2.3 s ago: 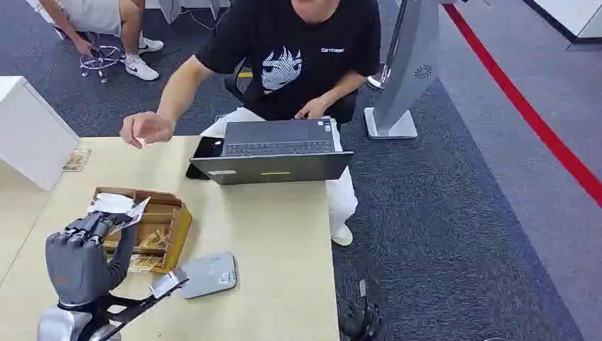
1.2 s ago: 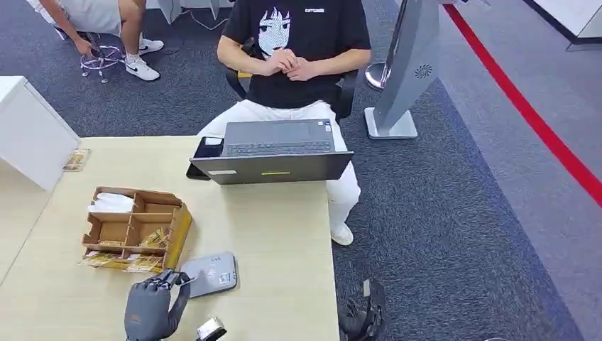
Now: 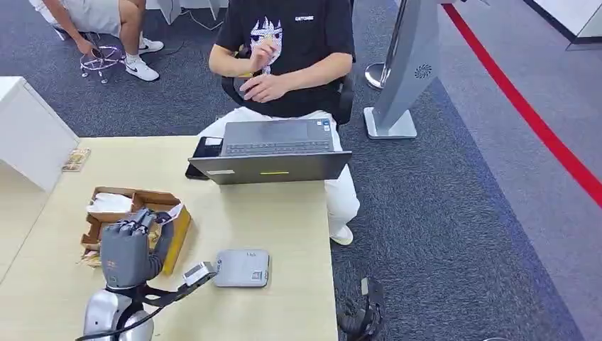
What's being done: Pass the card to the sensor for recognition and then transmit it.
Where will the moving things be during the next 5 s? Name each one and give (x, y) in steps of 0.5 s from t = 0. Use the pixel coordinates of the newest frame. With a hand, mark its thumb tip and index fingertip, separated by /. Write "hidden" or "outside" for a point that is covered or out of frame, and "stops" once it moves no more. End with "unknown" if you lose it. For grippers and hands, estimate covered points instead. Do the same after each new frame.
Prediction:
white card: (170, 214) (130, 143) (119, 106) (171, 79) (234, 81) (262, 101) (260, 104) (261, 106) (261, 107) (263, 103) (270, 89)
left robot hand: (167, 221)/(165, 215) (131, 147)/(125, 137) (119, 128)/(108, 101) (130, 148)/(108, 100) (153, 187)/(142, 134) (170, 230)/(178, 180) (163, 249)/(174, 202) (143, 246)/(151, 200) (131, 247)/(136, 199) (132, 248)/(138, 200) (142, 248)/(146, 201)
seated person's left hand (as seen in image): (270, 43)/(277, 46) (248, 29)/(253, 28) (236, 33)/(242, 34) (220, 44)/(215, 48) (239, 71)/(232, 79) (266, 95)/(264, 106) (263, 99)/(261, 110) (264, 101)/(262, 112) (264, 102)/(260, 112) (265, 98)/(262, 107) (272, 83)/(269, 91)
seated person's right hand (as seen in image): (241, 88)/(245, 97) (153, 74)/(142, 100) (127, 73)/(114, 97) (172, 63)/(164, 75) outside outside outside outside outside (271, 96)/(279, 114) (276, 78)/(276, 90)

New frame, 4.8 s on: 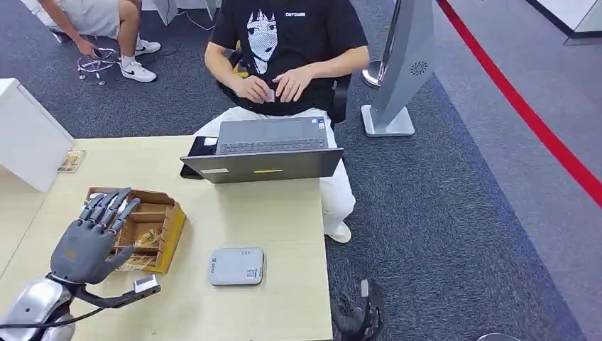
white card: (267, 95) (275, 79) (273, 84) stops
left robot hand: (133, 249)/(138, 200) (156, 248)/(158, 203) (157, 269)/(166, 226) (163, 288)/(172, 243) (159, 285)/(166, 239) (155, 282)/(160, 234) (146, 278)/(149, 229) (137, 276)/(139, 225) (135, 275)/(138, 233) (132, 268)/(135, 245) (128, 261)/(131, 251)
seated person's left hand (as seen in image): (269, 89)/(266, 99) (277, 73)/(274, 80) (272, 82)/(267, 89) (277, 81)/(273, 92) (275, 81)/(272, 94) stops
seated person's right hand (as seen in image): (274, 80)/(277, 95) (279, 74)/(276, 82) (275, 81)/(273, 88) stops

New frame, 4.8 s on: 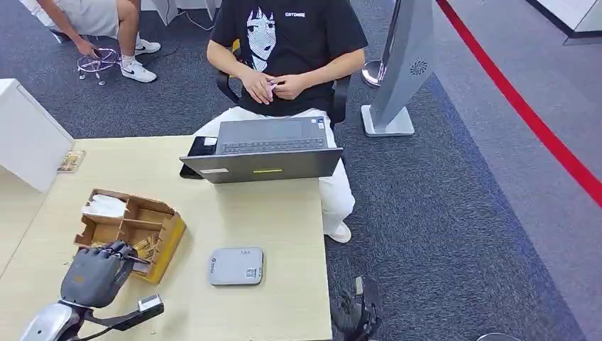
white card: (275, 86) (277, 85) (278, 102) (281, 114) (279, 109) (278, 95) (277, 91) (277, 89) hidden hidden (283, 89)
gold patterned card: (134, 259) (131, 256) (113, 210) (92, 163) (90, 112) (155, 80) (229, 85) (273, 89) hidden hidden hidden
left robot hand: (130, 261)/(132, 252) (126, 260)/(129, 250) (104, 216)/(109, 205) (85, 169)/(89, 158) (85, 141)/(77, 121) (103, 199)/(74, 147) outside outside outside outside outside
seated person's left hand (as seen in image): (275, 82)/(272, 100) (278, 80)/(277, 97) (200, 110)/(181, 138) (115, 135)/(90, 153) (97, 106)/(103, 115) (164, 75)/(164, 86) (234, 81)/(226, 94) (277, 80)/(270, 97) (280, 74)/(279, 94) stops
seated person's right hand (as seen in image): (272, 80)/(273, 89) (272, 76)/(276, 89) (274, 96)/(281, 106) (275, 112)/(287, 117) (273, 108)/(284, 113) (272, 91)/(275, 101) (275, 86)/(272, 96) (277, 80)/(274, 92) (277, 77)/(279, 91) (278, 80)/(279, 92) (279, 82)/(279, 94)

